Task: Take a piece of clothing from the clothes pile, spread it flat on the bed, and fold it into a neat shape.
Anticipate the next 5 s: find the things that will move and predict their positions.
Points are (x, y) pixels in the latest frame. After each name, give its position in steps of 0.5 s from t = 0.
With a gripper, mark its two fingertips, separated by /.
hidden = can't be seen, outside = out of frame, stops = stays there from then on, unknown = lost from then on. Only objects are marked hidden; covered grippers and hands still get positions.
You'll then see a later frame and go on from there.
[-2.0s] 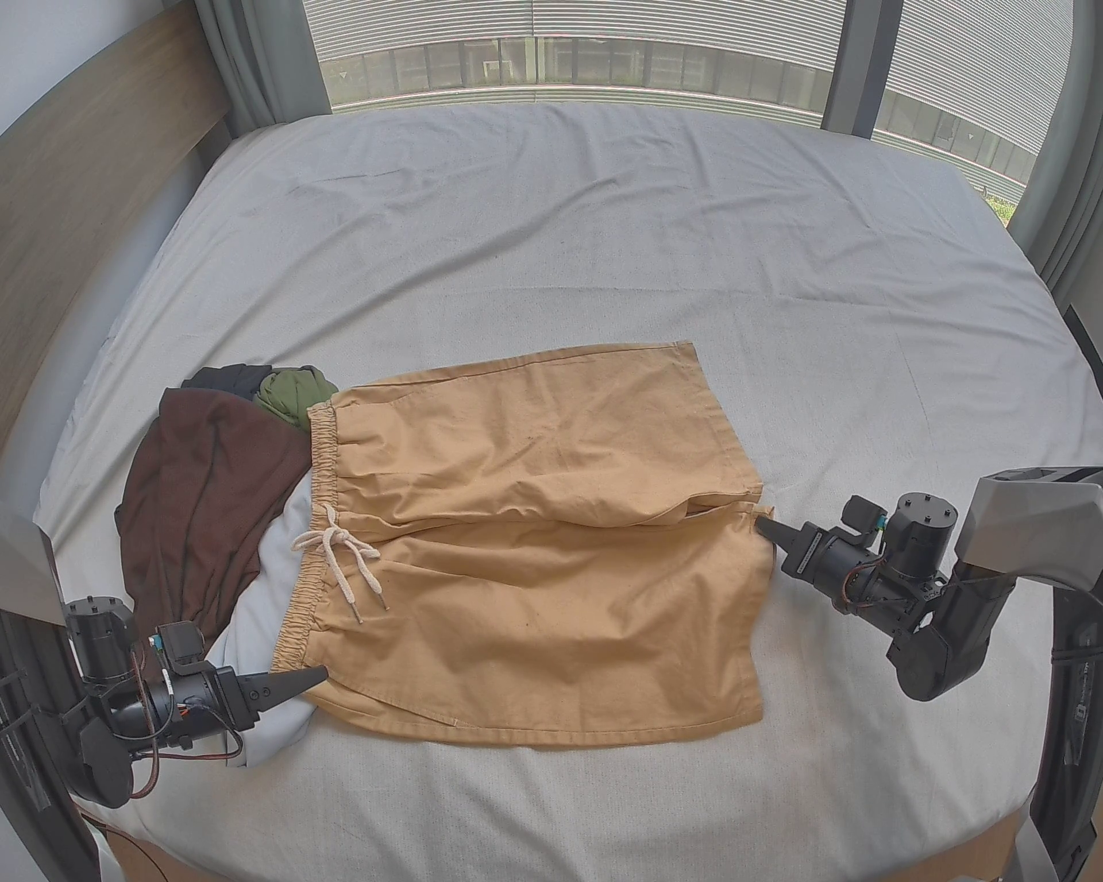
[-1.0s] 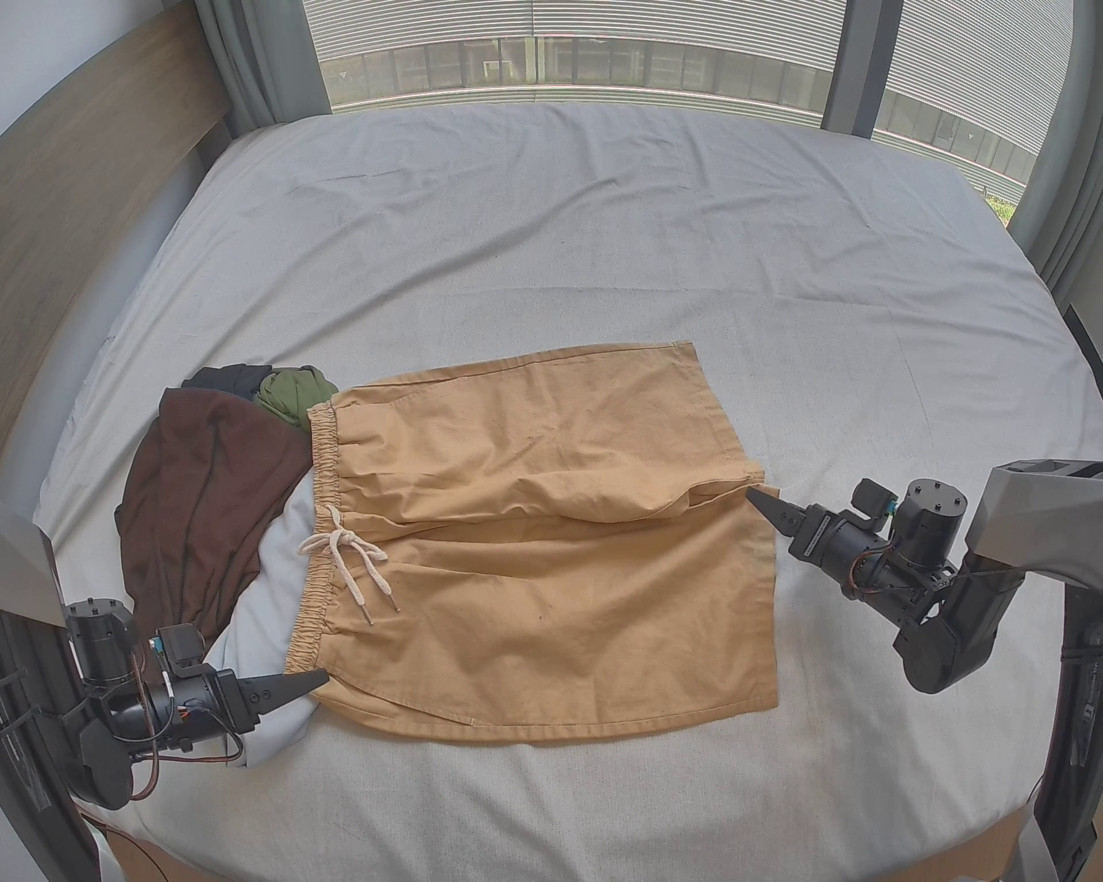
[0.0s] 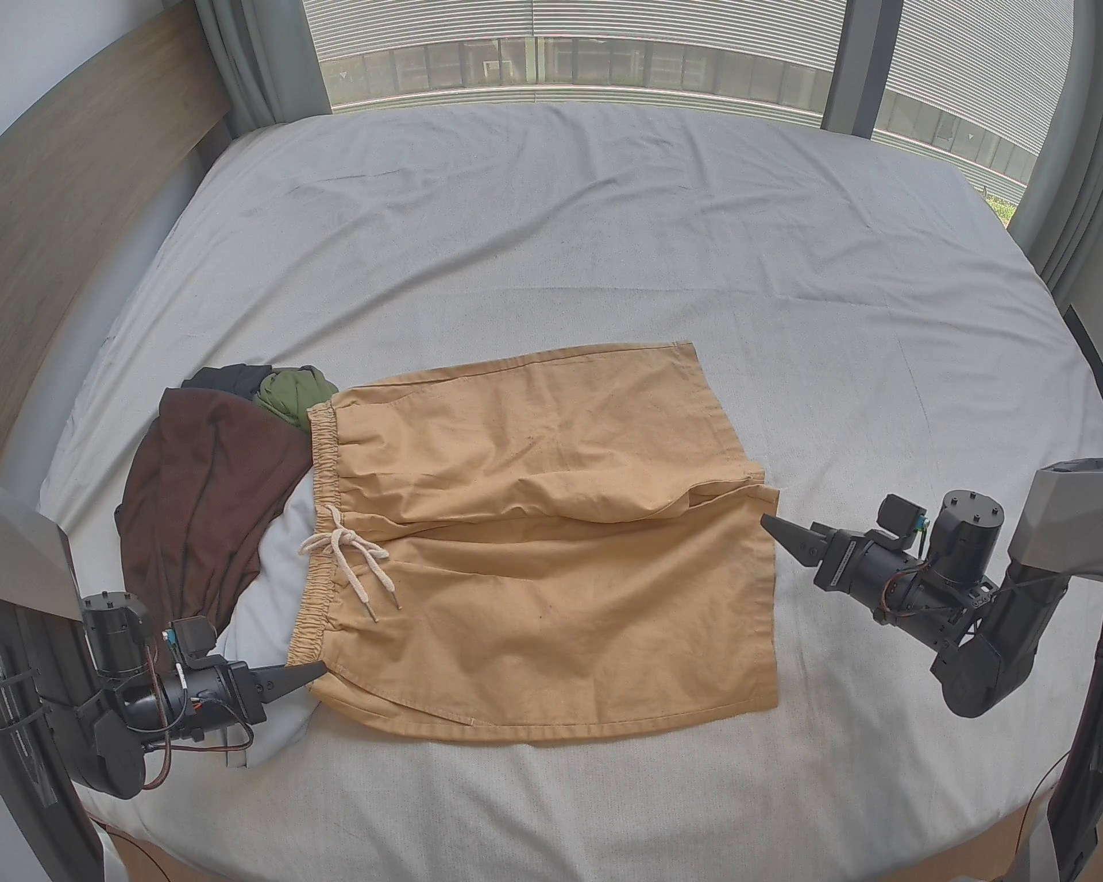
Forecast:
robot's right gripper: (767, 512)/(816, 521) (761, 586)/(812, 578) (745, 693)/(795, 667) (725, 708)/(774, 683) (712, 709)/(759, 690) (717, 706)/(758, 690) (741, 700)/(744, 699) (743, 694)/(745, 693) (734, 688)/(771, 675) (749, 684)/(760, 681) (754, 692)/(756, 692)

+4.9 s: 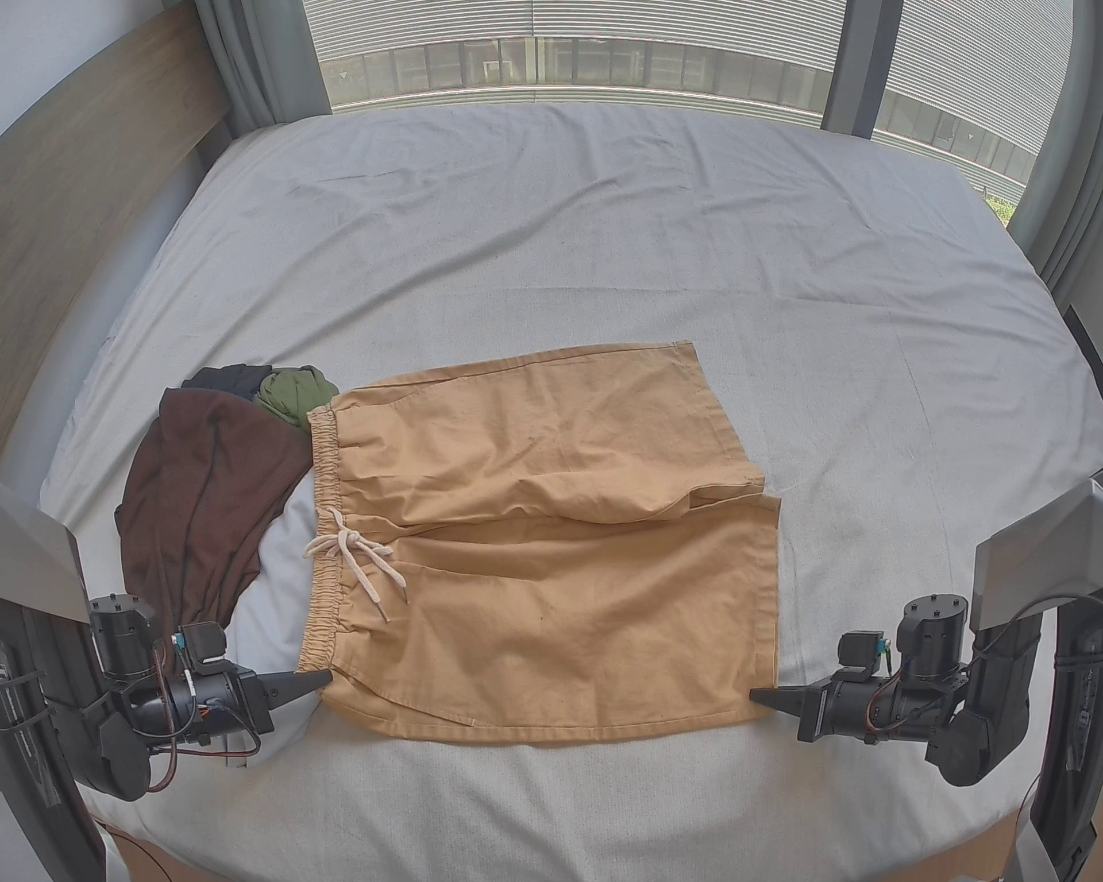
tan drawstring shorts: (541, 548) (544, 555) (546, 567) (546, 571) (542, 558) (537, 540) (535, 528) (538, 520) (544, 501) (550, 482) (552, 469)
robot's left gripper: (325, 674)/(328, 675) (322, 694)/(324, 694) (329, 729)/(332, 730) (325, 730)/(328, 731) (318, 674)/(320, 676) (313, 641)/(315, 642) (312, 636)/(314, 637) (311, 635)/(313, 636) (290, 600)/(292, 600) (273, 538)/(275, 538) (274, 504)/(276, 503)
robot's right gripper: (754, 689)/(756, 689) (761, 703)/(763, 702) (769, 725)/(771, 724) (772, 735)/(774, 734) (777, 631)/(779, 630) (803, 560)/(804, 559) (813, 529)/(813, 528) (817, 520)/(818, 519) (818, 460)/(818, 459) (813, 381)/(814, 382) (791, 344)/(792, 345)

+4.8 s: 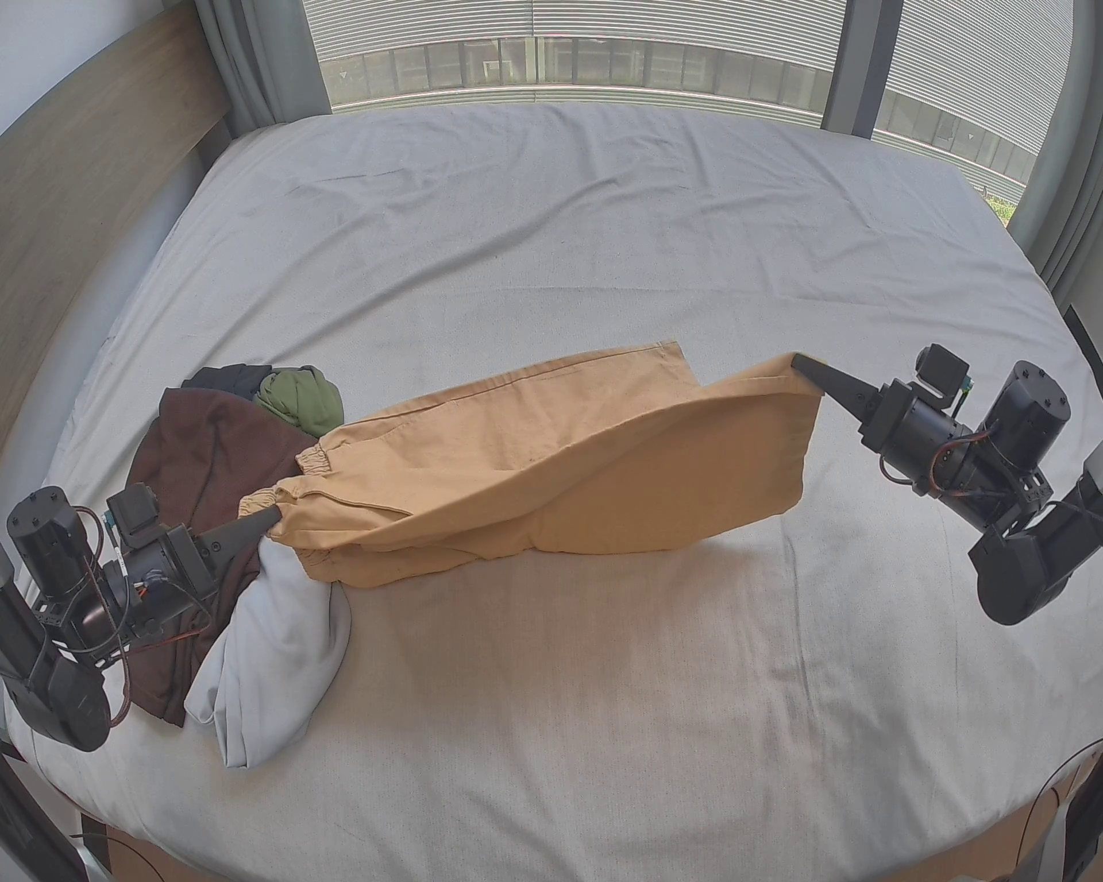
tan drawstring shorts: (553, 470) (550, 466) (547, 462) (542, 456) (538, 457) (531, 464) stops
robot's left gripper: (272, 512)/(274, 511) (275, 488)/(278, 486) (282, 478)/(285, 476) (288, 464)/(290, 461) (293, 464)/(295, 461) (259, 461)/(287, 416) (259, 442)/(285, 395) (286, 448)/(316, 412) (302, 476)/(341, 453) stops
robot's right gripper: (800, 355)/(801, 355) (777, 335)/(778, 336) (758, 324)/(759, 325) (740, 309)/(741, 310) (725, 310)/(727, 311) (705, 283)/(733, 305) (707, 336)/(739, 359) (688, 426)/(733, 437) (660, 500)/(711, 498) (644, 549)/(695, 546) (629, 536)/(681, 536)

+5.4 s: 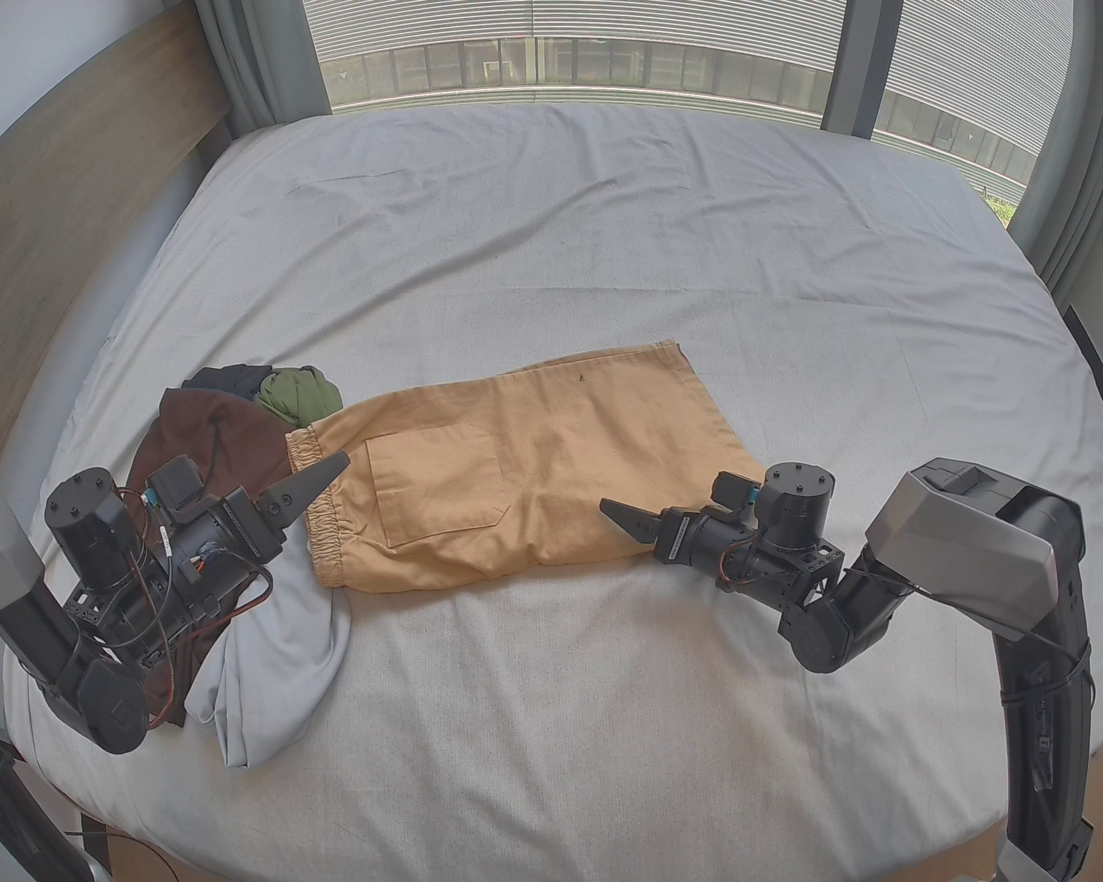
tan drawstring shorts: (529, 470) (529, 470) (538, 481) (568, 525) (597, 568) (620, 601) stops
robot's left gripper: (303, 482)/(343, 458) (304, 484)/(344, 460) (305, 487)/(345, 463) (304, 486)/(344, 462) (304, 485)/(344, 461) (304, 485)/(344, 461) (305, 486)/(345, 462) (308, 495)/(348, 472) (319, 527)/(361, 504) (339, 570)/(383, 549) (365, 617)/(411, 599)
robot's right gripper: (612, 501)/(666, 507) (604, 489)/(656, 498) (634, 516)/(638, 516) (663, 561)/(668, 561) (713, 629)/(718, 628) (741, 653)/(745, 651) (709, 684)/(761, 665) (675, 778)/(735, 742) (626, 801)/(674, 746) (625, 661)/(668, 617) (692, 540)/(732, 521)

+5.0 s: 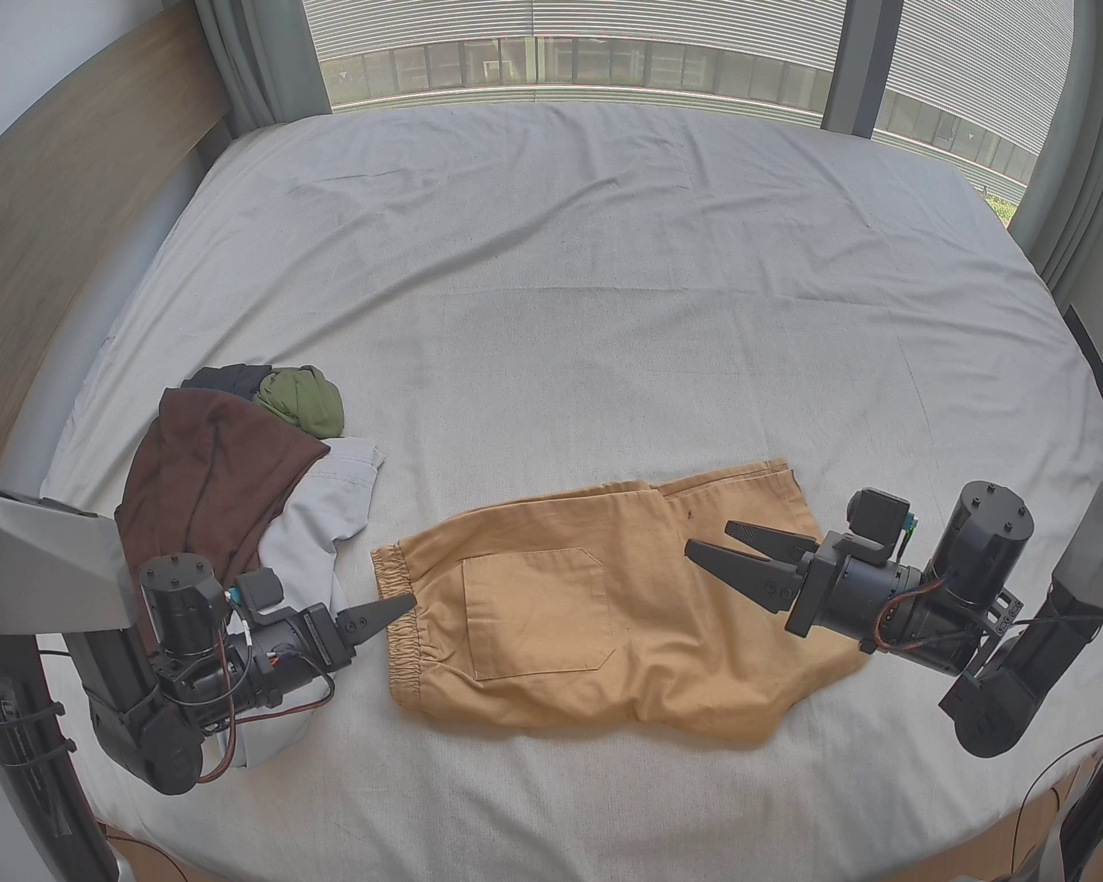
tan drawstring shorts: (620, 608) (620, 608) (620, 608) (620, 608) (618, 607) (615, 605) (610, 605) (602, 606) (595, 606) (590, 608) (568, 608)
robot's left gripper: (365, 617)/(411, 599) (385, 668)/(436, 657) (418, 675)/(471, 666) (438, 643)/(491, 626) (437, 636)/(491, 619) (453, 617)/(459, 614) (421, 615)/(428, 612) (402, 616)/(409, 613) (401, 612)/(408, 609) (401, 613)/(408, 610) (373, 607)/(380, 604)
robot's right gripper: (692, 540)/(732, 521) (693, 544)/(733, 526) (689, 550)/(729, 531) (689, 551)/(730, 533) (689, 556)/(729, 537) (687, 559)/(728, 540) (688, 567)/(731, 547) (690, 566)/(732, 547) stops

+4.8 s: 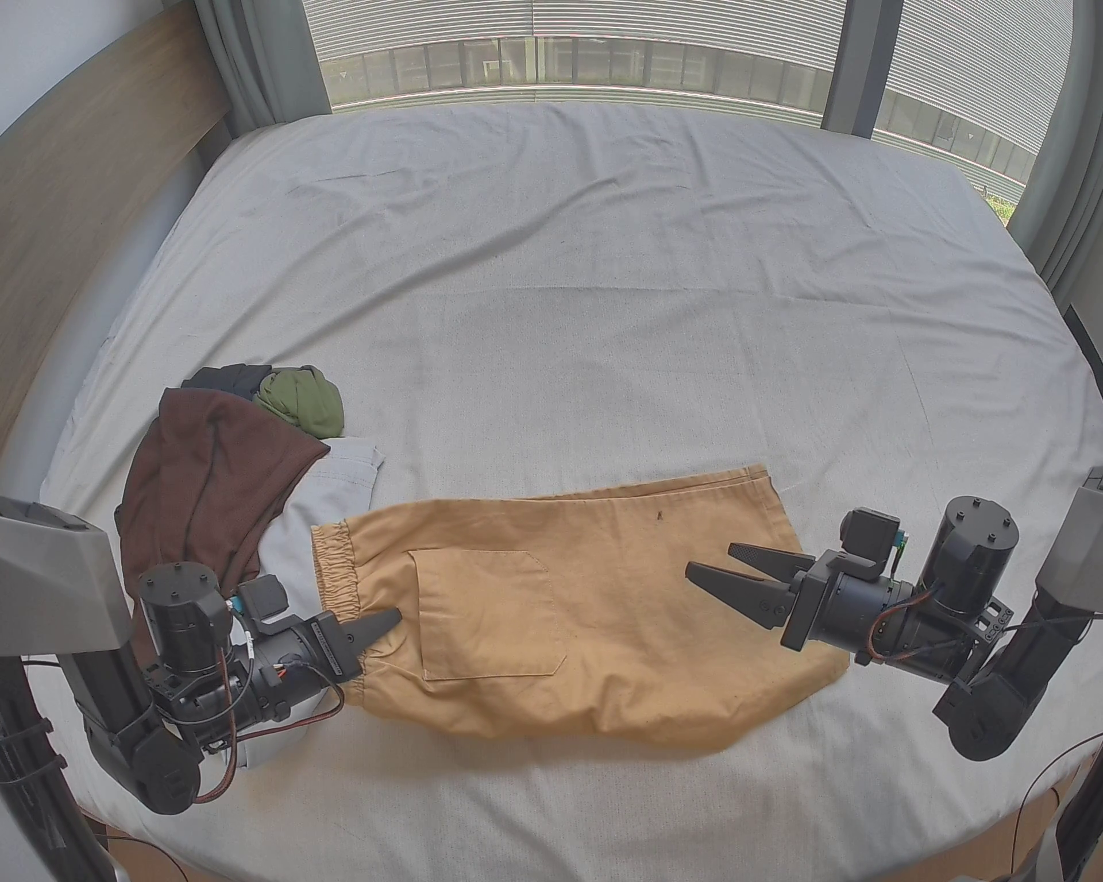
tan drawstring shorts: (582, 610) (546, 606) (519, 601) (536, 599) (569, 594) (603, 591) (622, 596) (631, 601) stops
robot's left gripper: (390, 616)/(397, 613) (349, 594)/(355, 592) (313, 571)/(319, 569) (360, 563)/(366, 561) (440, 529)/(447, 528) (526, 524)/(535, 523) (587, 544)/(596, 543) (629, 567)/(638, 567) (649, 586)/(658, 586) (656, 597)/(666, 597) (651, 602)/(673, 603)
robot's right gripper: (692, 563)/(734, 543) (693, 559)/(735, 539) (692, 558)/(734, 538) (699, 549)/(740, 531) (725, 517)/(764, 504) (750, 479)/(785, 474) (763, 459)/(796, 456) (774, 442)/(806, 442) stops

